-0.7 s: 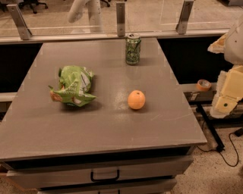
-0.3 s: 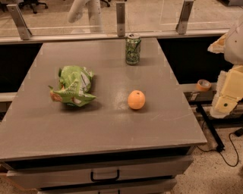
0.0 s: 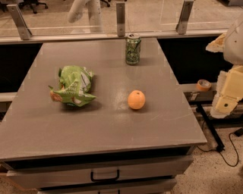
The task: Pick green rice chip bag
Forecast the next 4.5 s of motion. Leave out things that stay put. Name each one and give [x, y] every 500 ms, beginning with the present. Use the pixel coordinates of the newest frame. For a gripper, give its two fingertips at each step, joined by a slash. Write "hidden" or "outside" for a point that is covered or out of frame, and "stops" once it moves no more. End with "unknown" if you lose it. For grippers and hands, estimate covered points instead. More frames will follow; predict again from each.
green rice chip bag: [73, 86] [73, 86] [73, 86] [73, 86] [73, 86] [73, 86] [73, 86] [70, 87] [64, 84] [59, 76]
robot gripper with yellow fingers: [207, 48]/[216, 116] [148, 54]/[173, 121] [109, 56]/[143, 124] [88, 56]/[126, 124] [73, 47]/[114, 111] [57, 40]/[100, 99] [48, 45]/[89, 97] [52, 64]/[78, 94] [54, 74]/[67, 88] [52, 70]/[60, 78]

